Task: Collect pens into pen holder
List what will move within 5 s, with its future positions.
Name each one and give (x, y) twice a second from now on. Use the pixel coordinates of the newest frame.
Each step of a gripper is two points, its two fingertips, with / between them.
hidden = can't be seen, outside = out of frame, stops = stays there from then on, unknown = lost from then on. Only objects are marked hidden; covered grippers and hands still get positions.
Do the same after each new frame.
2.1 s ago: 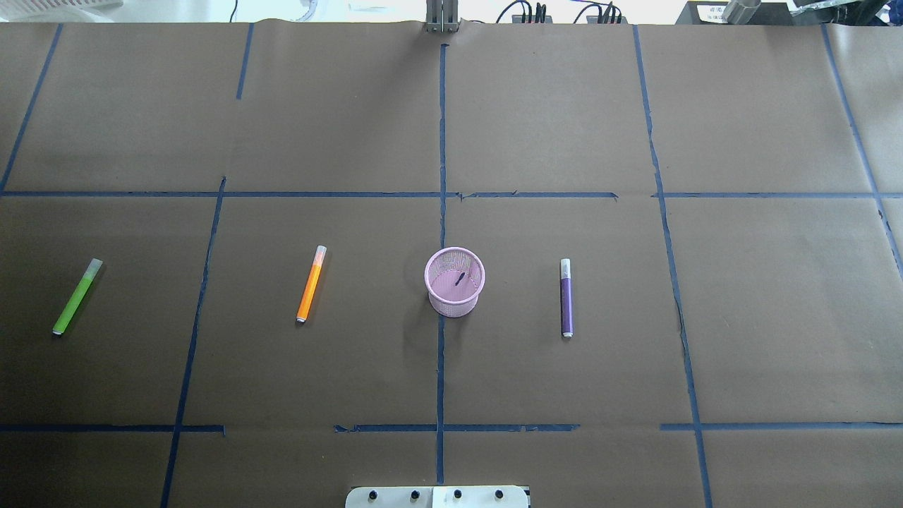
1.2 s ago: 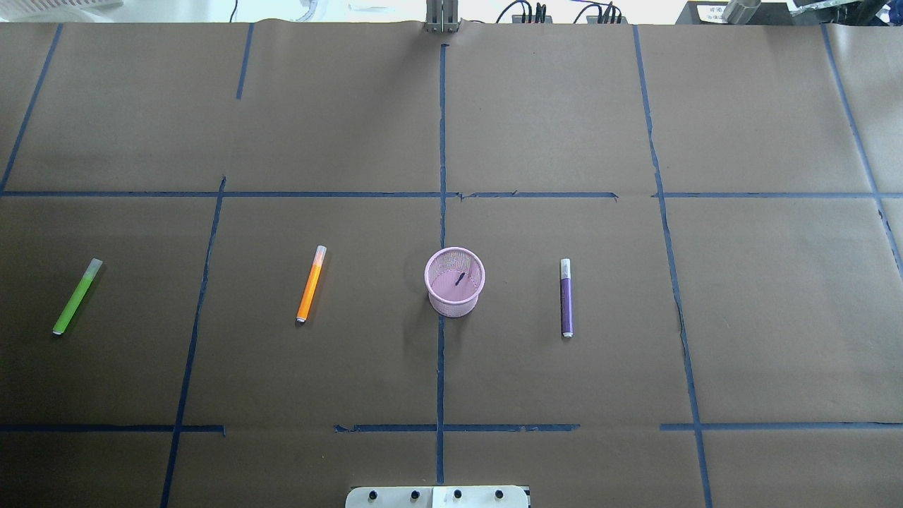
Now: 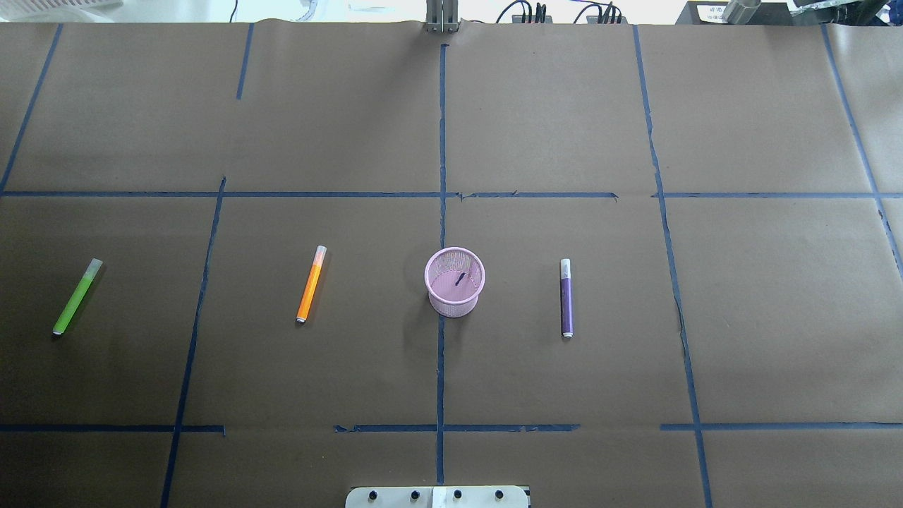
robot's left gripper: outside (8, 219)/(52, 237) (52, 256)/(96, 275) (56, 267)/(98, 286) (60, 269)/(101, 288) (61, 268)/(102, 287) (62, 268)/(104, 287) (63, 267)/(104, 286) (67, 268)/(104, 285) (74, 269)/(103, 283) (81, 273)/(99, 282)

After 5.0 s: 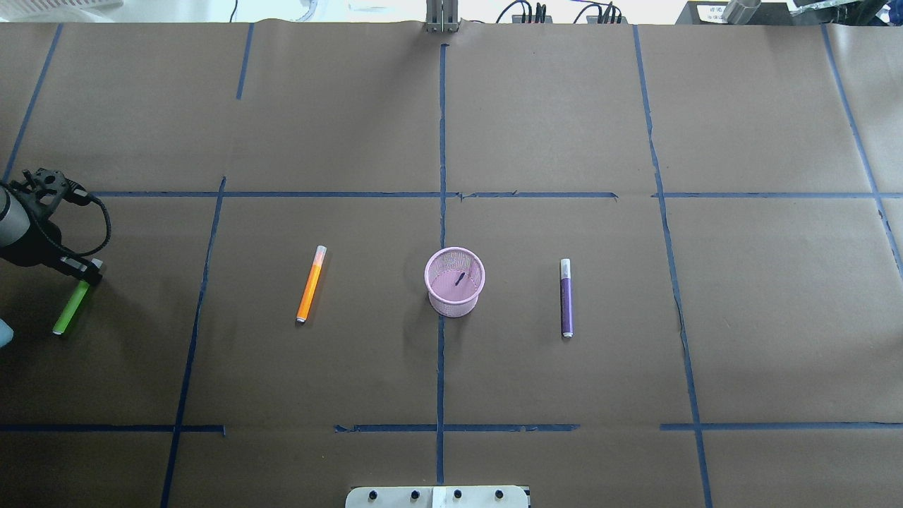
green highlighter pen: (78, 296) (82, 288) (86, 280) (166, 204) (271, 145) (369, 178) (453, 222) (452, 230) (452, 238) (452, 243) (458, 263)
robot's left gripper: (82, 274)/(98, 281) (88, 275)/(95, 279) (100, 259)/(107, 262) (174, 183)/(182, 188) (279, 117)/(288, 120) (394, 136)/(404, 138) (455, 203)/(464, 206) (461, 217)/(470, 220) (452, 213)/(460, 216) (450, 223)/(458, 226) (444, 220)/(471, 230)

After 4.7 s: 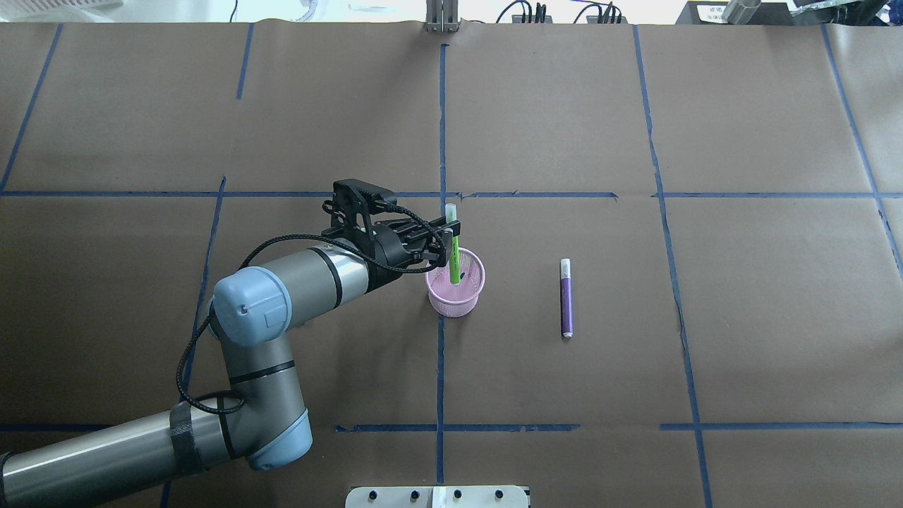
green highlighter pen: (453, 244) (461, 273) stops
yellow highlighter pen: hidden hidden hidden hidden hidden hidden hidden hidden (882, 148) (795, 121) (704, 97)
robot's left gripper: (450, 223)/(460, 226) (437, 219)/(475, 233) (411, 196)/(459, 210) (346, 170)/(395, 178) (314, 170)/(362, 174) (301, 160)/(349, 162) (284, 162)/(332, 163) (258, 192)/(307, 194) (280, 234)/(329, 244) (285, 255)/(330, 273) (288, 267)/(332, 285)
robot's right gripper: outside outside outside outside outside outside outside outside (900, 188)/outside (786, 138)/(794, 135) (697, 125)/(706, 122)

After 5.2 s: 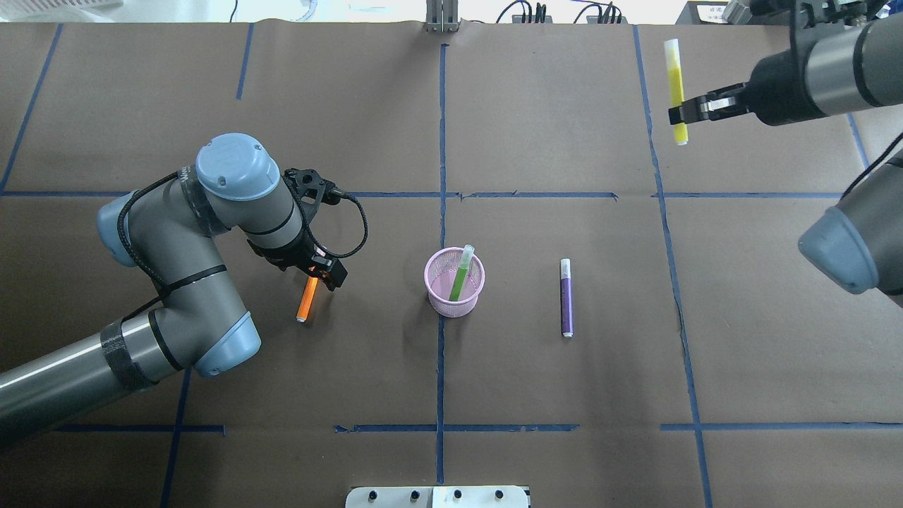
yellow highlighter pen: (676, 92) (561, 112) (495, 162) (463, 210) (448, 230) (450, 239) (447, 246) (451, 266) stops
robot's right gripper: (662, 118)/(671, 116) (546, 136)/(557, 134) (486, 197)/(497, 194) (454, 247)/(465, 244) (444, 255)/(455, 252) (446, 260)/(457, 257) (445, 267)/(455, 264) (424, 266)/(465, 256) (424, 239)/(483, 227) (499, 216)/(559, 209) (546, 226)/(604, 217)

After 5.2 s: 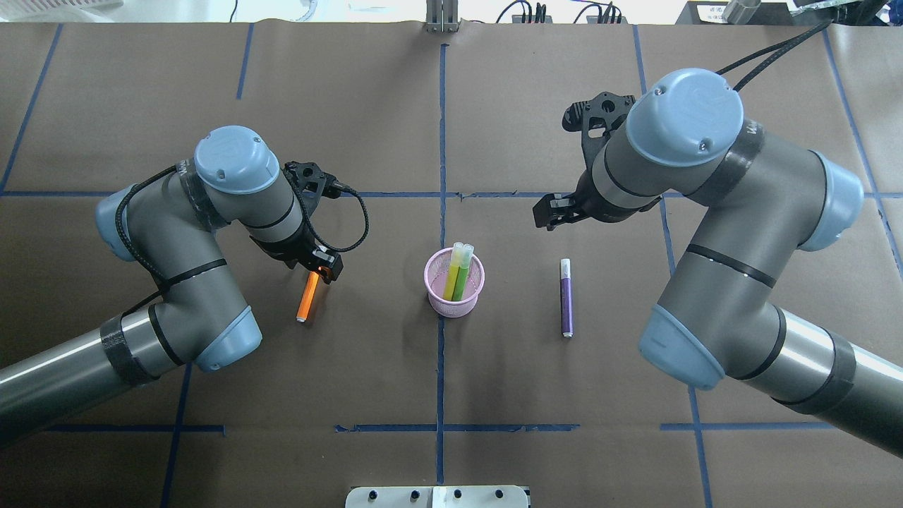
orange highlighter pen: (310, 284) (310, 284) (310, 284) (304, 279) (302, 261) (308, 216) (337, 172) (366, 148) (389, 152) (411, 169) (423, 184)
robot's left gripper: (295, 264)/(331, 279) (301, 269)/(325, 279) (300, 270)/(320, 279) (306, 272)/(314, 275) (303, 253)/(310, 256) (305, 206)/(313, 209) (334, 162)/(344, 165) (364, 139)/(374, 140) (385, 144)/(395, 145) (406, 160)/(417, 161) (423, 164)/(433, 164)
robot's right gripper: (550, 225)/(608, 216) (559, 214)/(617, 207) (560, 209)/(619, 202) (560, 208)/(619, 201) (563, 206)/(621, 201) (557, 229)/(614, 223) (554, 260)/(608, 253) (554, 267)/(605, 267) (545, 265)/(597, 270) (546, 270)/(597, 277) (541, 281)/(593, 287)

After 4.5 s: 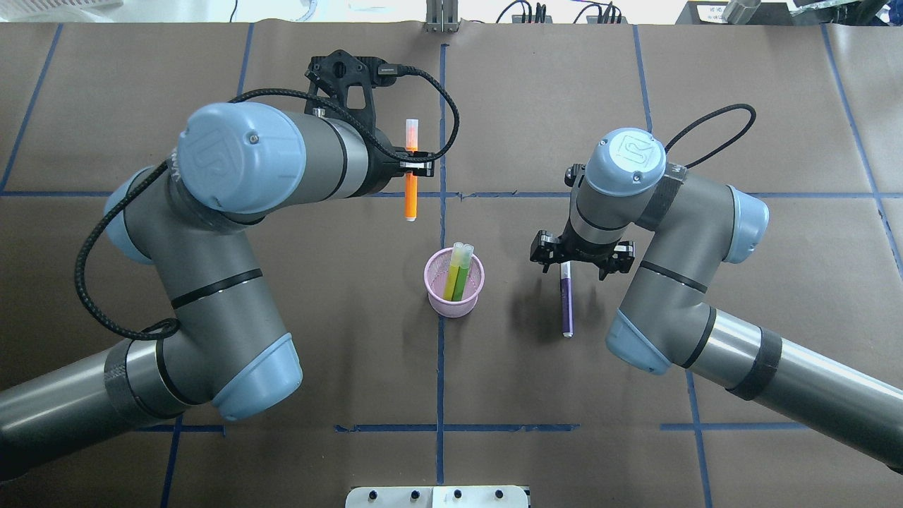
orange highlighter pen: (411, 169) (423, 184) (434, 206) (442, 242) (445, 258) (449, 270) stops
robot's left gripper: (406, 160)/(417, 161) (423, 164)/(433, 164) (430, 201)/(440, 201) (438, 237)/(447, 239) (442, 251)/(451, 252) (436, 249)/(468, 254) (416, 231)/(470, 239) (369, 201)/(426, 206) (290, 181)/(347, 189) (193, 145)/(249, 152) (94, 119)/(148, 129)
robot's right gripper: (546, 270)/(597, 277) (541, 281)/(593, 287) (540, 284)/(592, 290) (540, 285)/(591, 291) (540, 286)/(591, 292) (539, 288)/(590, 294) (533, 286)/(584, 292) (532, 285)/(583, 291) (534, 283)/(584, 288) (540, 284)/(578, 288) (554, 287)/(564, 289)

